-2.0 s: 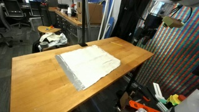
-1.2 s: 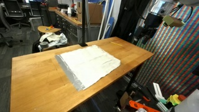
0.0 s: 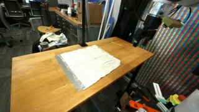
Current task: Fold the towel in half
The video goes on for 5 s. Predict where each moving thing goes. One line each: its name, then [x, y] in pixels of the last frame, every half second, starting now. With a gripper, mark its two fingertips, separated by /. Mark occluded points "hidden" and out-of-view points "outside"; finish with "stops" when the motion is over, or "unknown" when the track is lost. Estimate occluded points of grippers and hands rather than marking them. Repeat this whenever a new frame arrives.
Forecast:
gripper: [143, 45]/[135, 47] [139, 47]/[132, 49] [129, 48]/[122, 50] [123, 52]/[115, 53] [120, 54]/[112, 55] [117, 55]/[109, 56] [118, 58]/[110, 58] [120, 60]/[112, 60] [118, 61]/[112, 61] stops

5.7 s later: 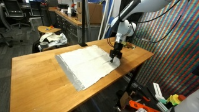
white towel with grey taped edge: [89, 65] [88, 65] [88, 65] [88, 65] [88, 65] [86, 65] [84, 66] [84, 67] [83, 67] stops
gripper: [116, 63]/[112, 63] [114, 64]/[113, 64] [113, 62]/[113, 62] [113, 59]/[112, 59] [112, 59]/[111, 59] [106, 62]/[106, 62] [101, 61]/[101, 61] [100, 64]/[99, 64] [97, 65]/[96, 66] [93, 67]/[92, 68] [91, 70]/[91, 71]

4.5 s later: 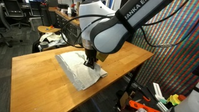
gripper: [93, 67]/[92, 68] [91, 70]/[91, 71] [88, 74]/[87, 75] [84, 71]/[84, 71] [90, 72]/[86, 77] [89, 75]/[82, 88] [81, 81]/[75, 97] [77, 85]/[69, 101] [88, 56]/[78, 62] [96, 48]/[86, 50] [98, 49]/[88, 51]

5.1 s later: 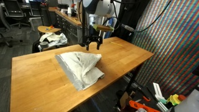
gripper: [98, 50]/[88, 51] [99, 49]/[91, 49] [102, 52]/[94, 52] [101, 54]/[93, 53] [101, 56]/[92, 55] [101, 56]/[92, 55] [98, 57]/[90, 56] [96, 57]/[87, 56] [93, 56]/[84, 54] [91, 54]/[83, 51] [90, 55]/[81, 53]

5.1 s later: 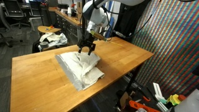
gripper: [89, 55]/[80, 53] [88, 51]/[79, 49] [98, 48]/[90, 48] [100, 55]/[92, 55] [100, 56]/[92, 55] [98, 57]/[90, 56] [96, 60]/[91, 59] [92, 57]/[91, 57] [87, 53]/[86, 53] [79, 55]/[78, 56] [70, 59]/[69, 60]

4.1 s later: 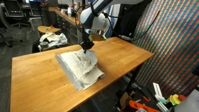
gripper: [86, 53]/[85, 53] [77, 56]/[76, 57] [68, 59]/[67, 60] [65, 58]/[64, 58] [60, 60]/[59, 61] [60, 56]/[59, 56] [64, 51]/[63, 51] [67, 50]/[65, 50] [71, 52]/[63, 54] [71, 47]/[60, 50] [74, 52]/[63, 55]

